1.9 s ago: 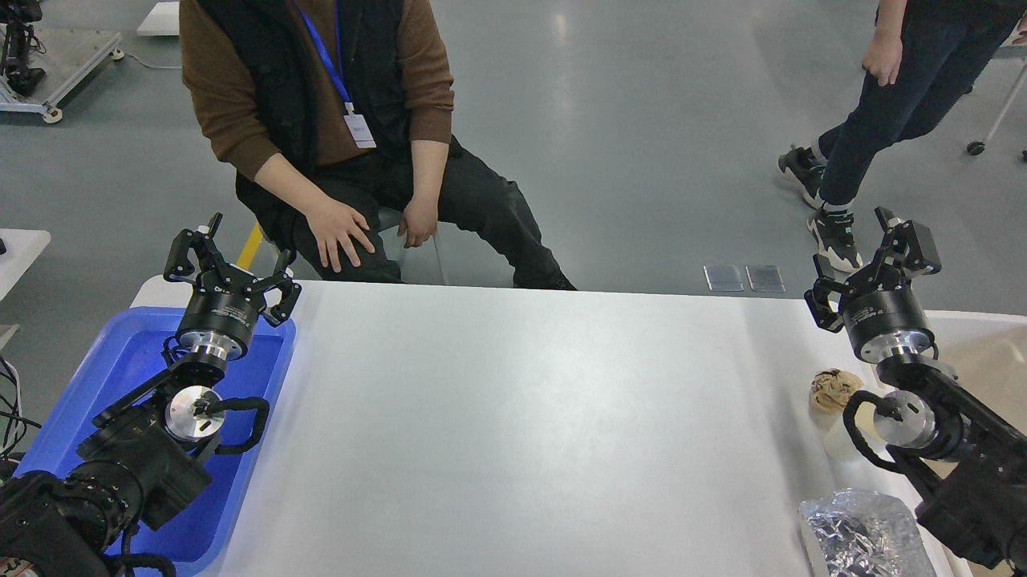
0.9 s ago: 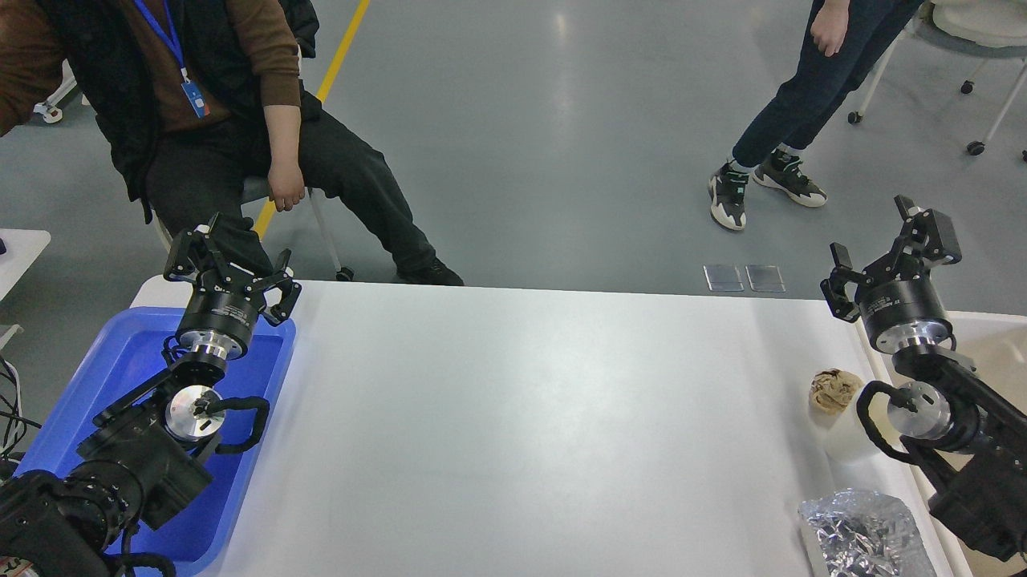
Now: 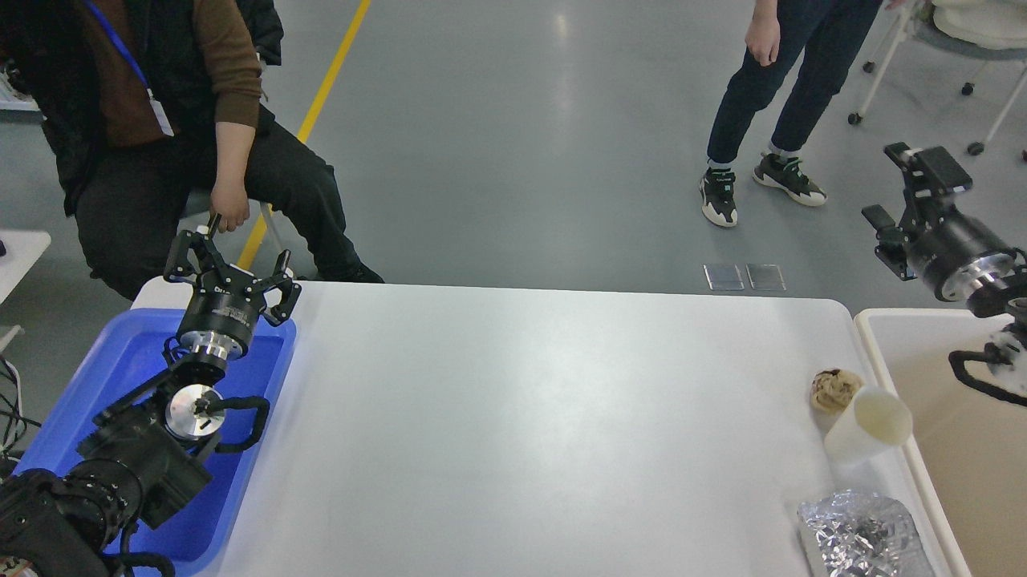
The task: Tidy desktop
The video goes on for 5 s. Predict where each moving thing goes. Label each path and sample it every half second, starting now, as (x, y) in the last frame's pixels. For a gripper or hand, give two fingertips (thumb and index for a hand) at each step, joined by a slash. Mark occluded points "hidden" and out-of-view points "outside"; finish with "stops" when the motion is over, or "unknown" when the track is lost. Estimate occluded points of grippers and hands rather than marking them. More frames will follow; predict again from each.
white paper cup: (867, 425) (867, 425) (867, 425) (867, 425) (867, 425) (867, 425) (867, 425) (856, 408) (851, 378) (854, 268) (949, 183)
seated person's left hand: outside (47, 192)/(42, 202) (105, 198)/(101, 208) (127, 203)/(123, 212) (107, 209)/(103, 220) (90, 217)/(87, 228) (90, 225)/(87, 236) stops
seated person's right hand: (213, 221)/(221, 231) (190, 223)/(198, 232) (198, 225)/(207, 235) (200, 230)/(209, 240) (174, 240)/(183, 250) (150, 248)/(160, 257) (156, 249)/(165, 259) stops
standing person's left hand: (775, 59)/(765, 66) (767, 63)/(757, 69) (762, 64)/(753, 70) (763, 65)/(753, 72) (764, 66)/(754, 72) (762, 65)/(753, 71) (759, 62)/(749, 68) (751, 57)/(741, 63) (738, 51)/(729, 58) stops
robot's right gripper: (902, 137)/(881, 193) (832, 221)/(873, 249) (888, 317)/(947, 324) (895, 371)/(956, 375) (880, 395)/(939, 398) (864, 404)/(916, 405) (873, 405)/(876, 405) (869, 401)/(869, 401) (867, 371)/(867, 371) (870, 219)/(870, 219) (971, 146)/(971, 146)

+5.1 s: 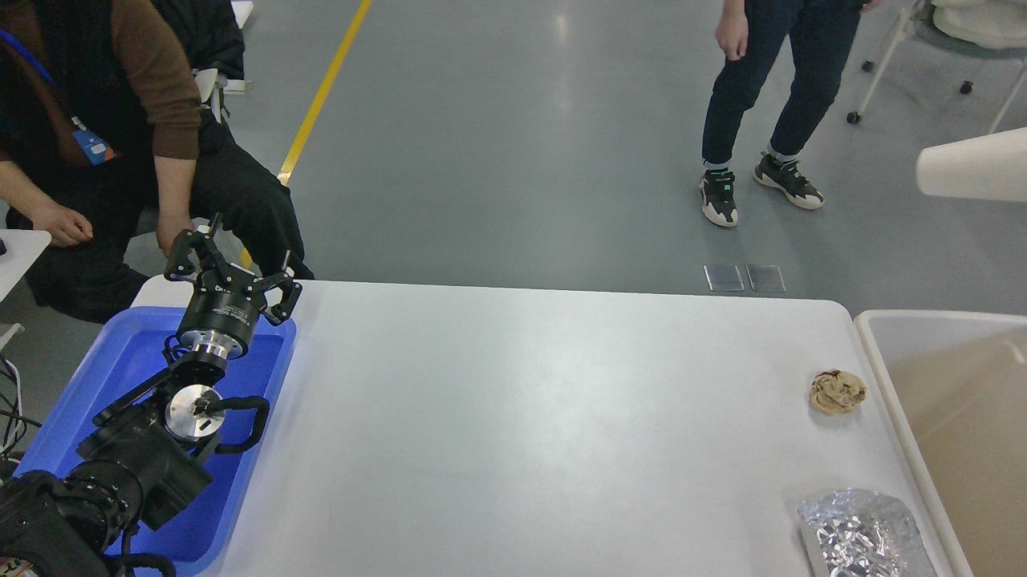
white paper cup: (985, 165) (1021, 238) (1023, 316) (1024, 394) (1011, 428) hidden hidden hidden hidden hidden hidden
standing person's left hand: (743, 54)/(733, 61) (740, 52)/(731, 59) (737, 49)/(727, 56) (733, 47)/(724, 53) (737, 18)/(727, 24) outside outside outside (632, 29)/(624, 34) (602, 20)/(594, 24) (624, 5)/(618, 10)
standing person's right hand: (865, 3)/(863, 11) (857, 3)/(856, 10) (847, 3)/(845, 11) (836, 3)/(834, 11) outside outside outside outside outside outside (735, 2)/(742, 8)
robot's right gripper: (1019, 154)/(1019, 154) outside outside outside outside outside outside outside outside outside/(978, 144) (867, 182)/(815, 234)

